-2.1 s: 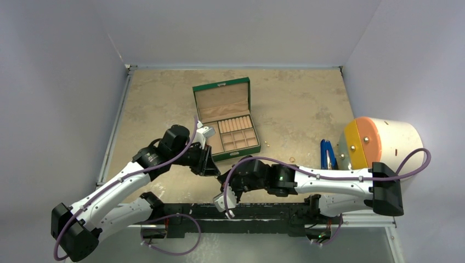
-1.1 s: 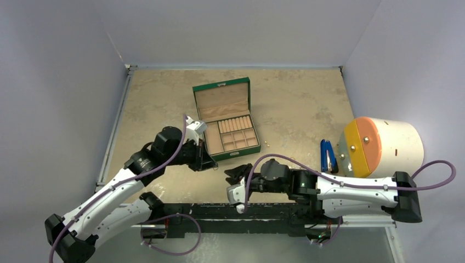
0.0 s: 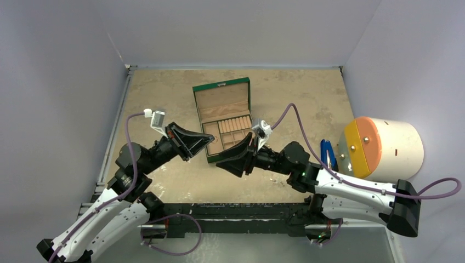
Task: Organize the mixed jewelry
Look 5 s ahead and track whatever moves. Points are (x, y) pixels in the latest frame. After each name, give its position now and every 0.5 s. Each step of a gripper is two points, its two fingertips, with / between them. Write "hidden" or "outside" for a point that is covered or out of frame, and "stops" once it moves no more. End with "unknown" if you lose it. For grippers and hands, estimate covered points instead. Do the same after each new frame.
gold ring: (215, 139) (212, 140) (210, 142) (209, 142) (215, 135) (224, 124) hidden hidden hidden hidden hidden
robot's left gripper: (213, 135)/(213, 136) (210, 136)/(210, 136) (208, 138)/(208, 139) (208, 139)/(208, 139) (201, 133)/(206, 138) (172, 132)/(185, 131) (165, 135)/(181, 133) stops
robot's right gripper: (216, 163)/(218, 155) (214, 151)/(215, 143) (211, 147)/(211, 141) (211, 143)/(211, 143) (213, 136)/(213, 136) (227, 121)/(227, 121) (241, 126)/(241, 126) (235, 121)/(235, 121) stops

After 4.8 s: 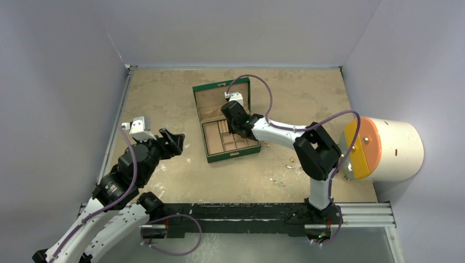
robot's left gripper: (166, 136)/(183, 134) (166, 136)/(183, 134) (167, 136)/(183, 134) (167, 136)/(183, 134) (169, 137)/(185, 135) (169, 137)/(186, 135) (169, 137)/(186, 135) (170, 137)/(186, 135) (170, 137)/(187, 135) (171, 138)/(187, 136) (179, 140)/(195, 139)
robot's right gripper: (234, 125)/(234, 125) (233, 124)/(234, 124) (234, 118)/(239, 118) (255, 123)/(262, 123) (281, 149)/(287, 150) (292, 155)/(297, 158) (293, 158)/(296, 160) (293, 159)/(295, 161) (294, 160)/(294, 160) (287, 150)/(287, 150) (258, 148)/(258, 148)

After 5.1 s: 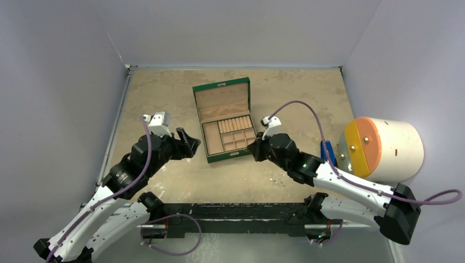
gold ring: hidden hidden (214, 147) (215, 149) (215, 150) (217, 151) (219, 157) (219, 164) (216, 167) stops
robot's left gripper: (184, 141)/(199, 140) (199, 145)/(211, 147) (208, 148)/(215, 150) (213, 148)/(216, 149) (215, 148)/(216, 149) (215, 149)/(216, 149) (218, 155)/(218, 155) (218, 162)/(218, 163) stops
robot's right gripper: (248, 146)/(248, 146) (219, 146)/(219, 146) (215, 144)/(215, 144) (216, 147)/(216, 147) (217, 147)/(217, 147) (219, 150)/(221, 148) (227, 162)/(231, 155) (224, 173)/(228, 161) (218, 170)/(220, 160) (217, 166)/(217, 161) (216, 165)/(216, 162)

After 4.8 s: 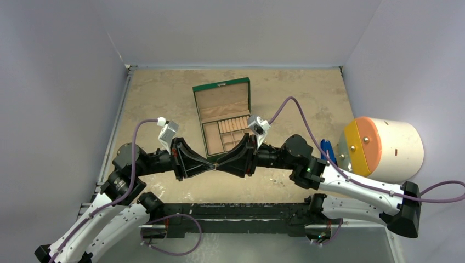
gold ring: (215, 166) (215, 166) (215, 165) (218, 156) hidden hidden hidden hidden hidden hidden hidden
robot's left gripper: (215, 164)/(215, 165) (215, 163)/(215, 164) (215, 162)/(215, 163) (207, 152)/(213, 160) (198, 147)/(208, 153) (191, 143)/(203, 148) (188, 141)/(200, 145) stops
robot's right gripper: (216, 166)/(216, 161) (216, 166)/(217, 162) (216, 164)/(216, 164) (219, 159)/(219, 159) (231, 142)/(231, 142) (244, 130)/(244, 130) (241, 121)/(241, 121) (240, 122)/(240, 122) (238, 123)/(238, 123) (236, 124)/(237, 123) (236, 118)/(241, 117)

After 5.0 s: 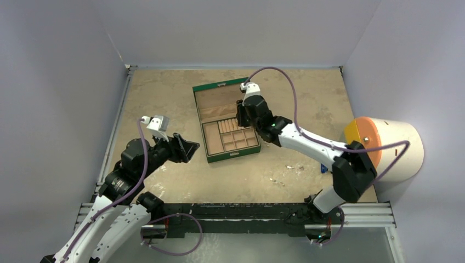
small gold earring: (267, 145) hidden (267, 145) hidden hidden hidden hidden hidden hidden hidden (250, 135)
robot's right gripper: (237, 115)/(242, 114) (261, 131)/(267, 131) (270, 146)/(276, 146) (268, 145)/(273, 145) (267, 142)/(269, 142) (268, 142)/(268, 142) (269, 136)/(269, 136) (258, 135)/(258, 135) (250, 133)/(250, 133) (248, 132)/(250, 131) (251, 126)/(254, 126)

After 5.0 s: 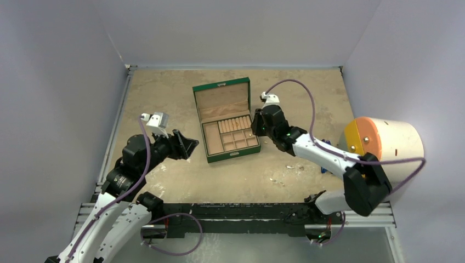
small gold earring: (265, 142) (265, 142) hidden hidden hidden hidden hidden hidden hidden hidden (252, 136)
robot's right gripper: (252, 125)/(255, 125) (267, 133)/(271, 133) (266, 139)/(271, 139) (263, 139)/(268, 139) (263, 138)/(266, 138) (264, 139)/(264, 139) (264, 131)/(264, 131) (253, 130)/(253, 130) (249, 131)/(249, 131) (249, 129)/(252, 129) (259, 134)/(264, 134)

